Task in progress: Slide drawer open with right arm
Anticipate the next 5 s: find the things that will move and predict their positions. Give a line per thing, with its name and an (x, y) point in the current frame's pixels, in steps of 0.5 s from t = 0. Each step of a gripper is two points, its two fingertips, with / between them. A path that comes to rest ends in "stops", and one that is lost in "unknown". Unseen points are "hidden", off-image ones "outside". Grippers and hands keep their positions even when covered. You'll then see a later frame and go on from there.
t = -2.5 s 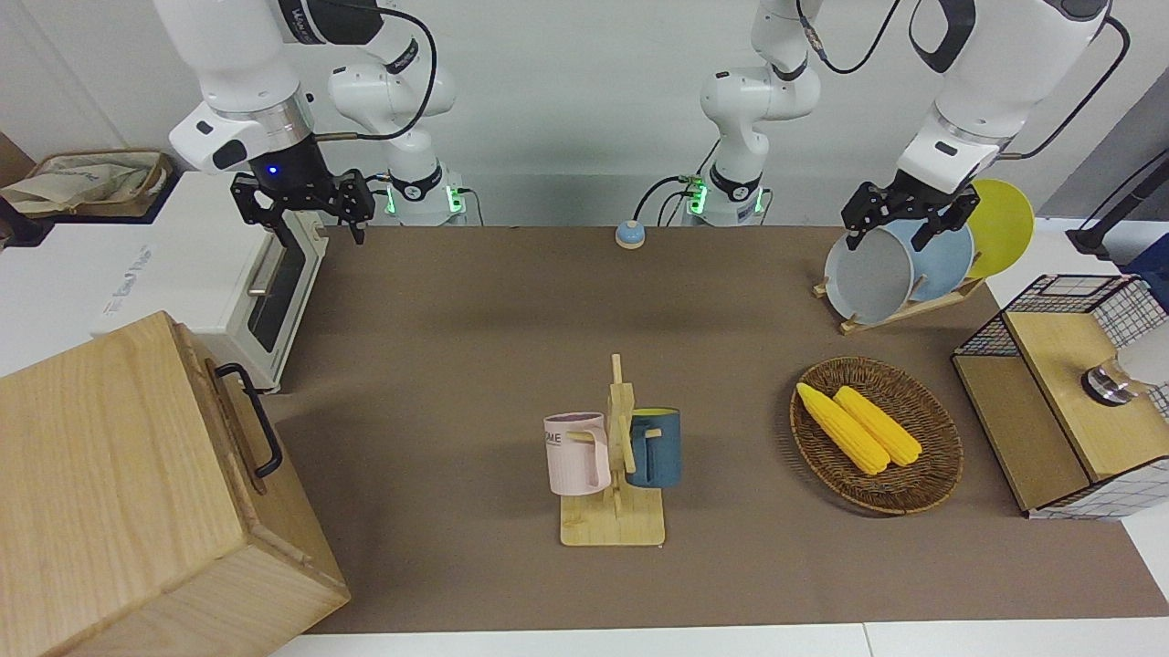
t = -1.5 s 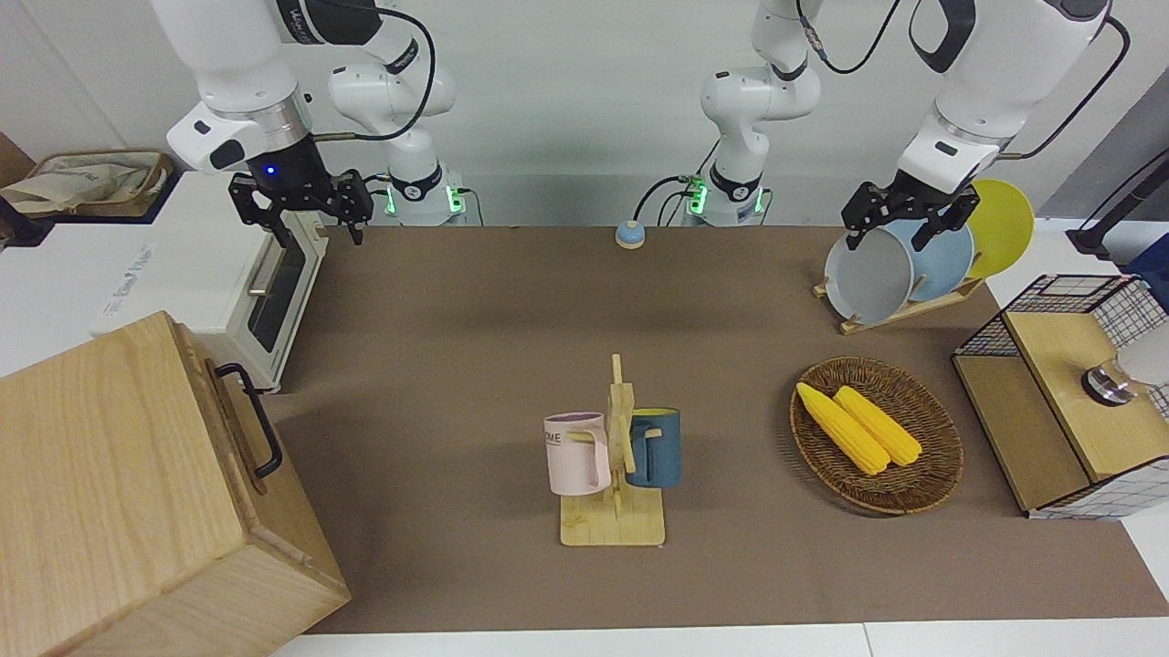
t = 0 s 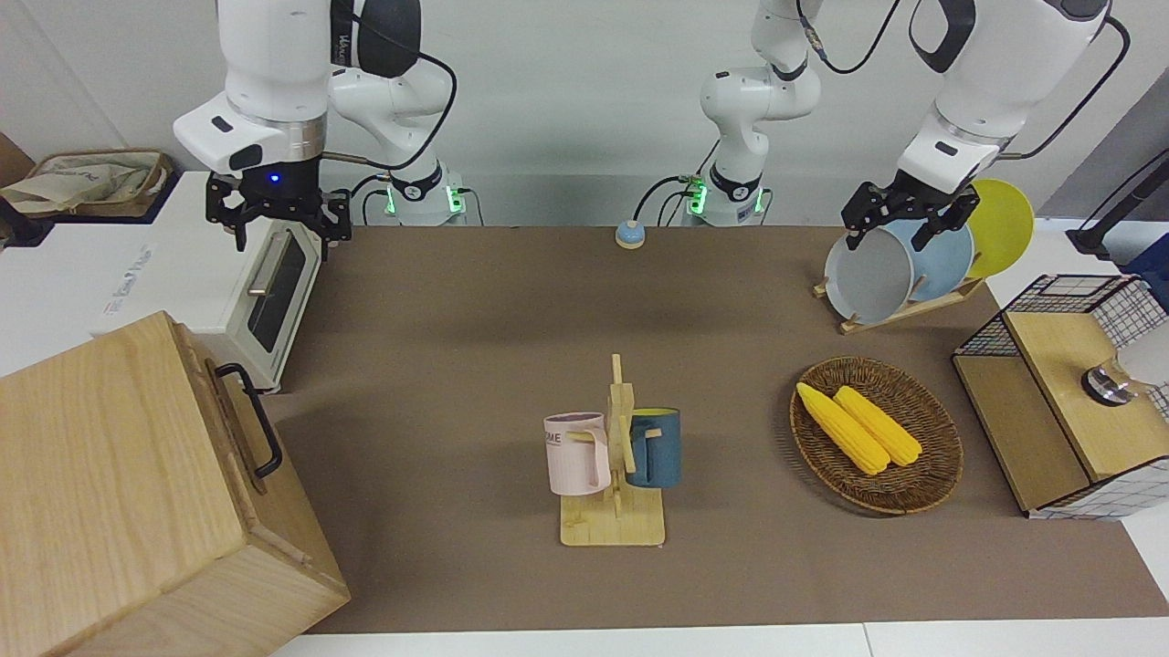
wooden drawer with black handle: (144, 487) (144, 487) (144, 487) (144, 487) (144, 487) (144, 487) (144, 487) (144, 487) (144, 487) (148, 486) (178, 472)
robot's right gripper: (246, 247)/(322, 256) (262, 242)/(337, 266) (263, 256)/(325, 288) (272, 274)/(316, 311) (293, 336)/(326, 373) (263, 377)/(297, 413) (249, 400)/(281, 433) (242, 419)/(273, 448) (245, 435)/(257, 446) (245, 436)/(251, 441) (276, 421)/(280, 427)

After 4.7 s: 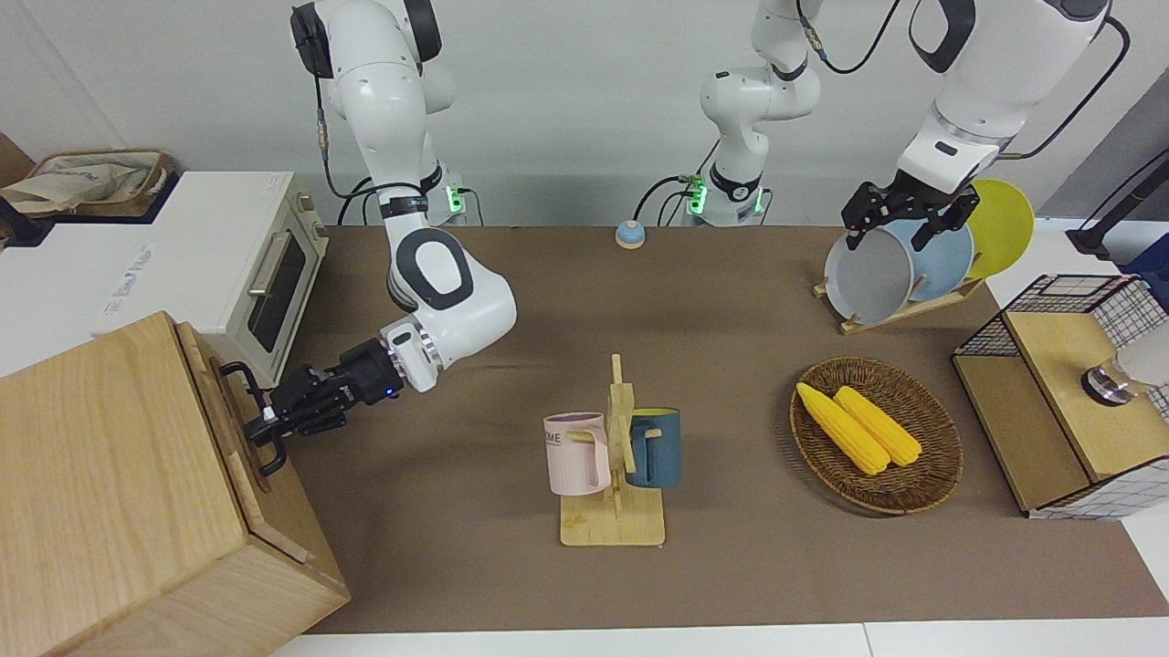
wooden drawer with black handle: (150, 485) (193, 465) (247, 438) (304, 411) (320, 403) (325, 400) stops
small green carton: hidden (236, 422) (291, 396) (353, 366) (369, 357) (375, 354) stops
robot's right gripper: (249, 434)/(255, 440) (295, 412)/(299, 418) (352, 383)/(355, 389) (421, 348)/(423, 354) (448, 334)/(450, 340) (450, 332)/(452, 341) (461, 315)/(467, 347) (480, 308)/(487, 342) (502, 297)/(516, 329) (507, 283)/(537, 311) (473, 251)/(522, 277)

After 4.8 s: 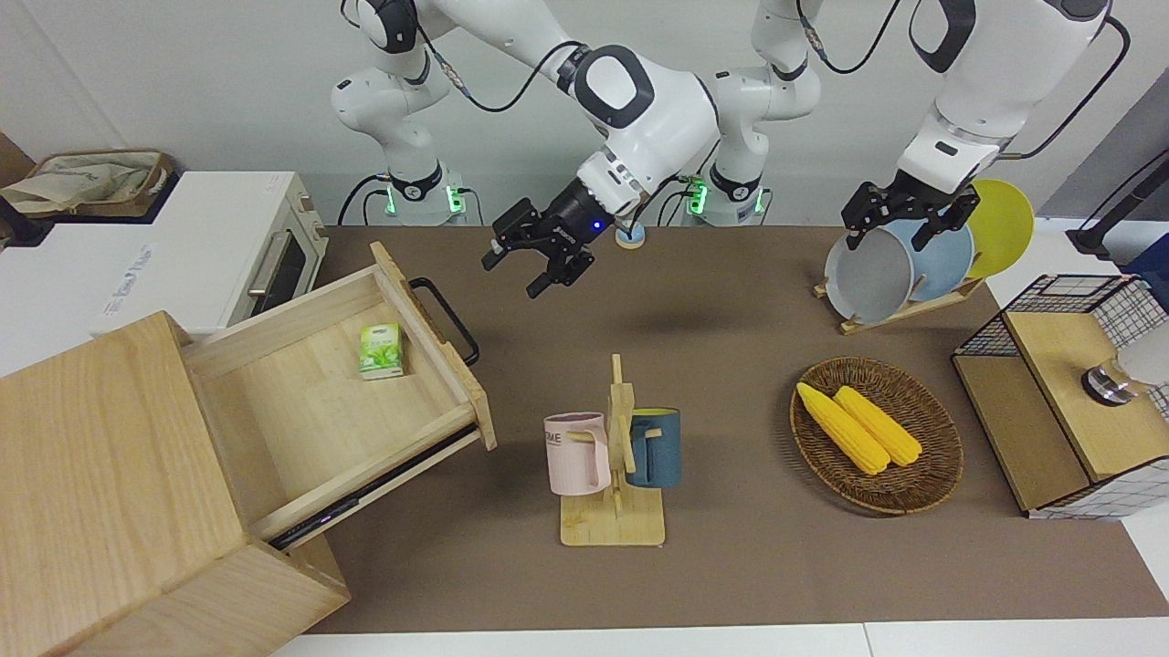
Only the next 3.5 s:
robot's right gripper: (487, 266)/(528, 293) (448, 235)/(507, 255) (382, 225)/(452, 232) (302, 231)/(371, 234) (281, 259)/(346, 265) (287, 274)/(353, 276) (296, 279)/(362, 280) (298, 287)/(364, 288)

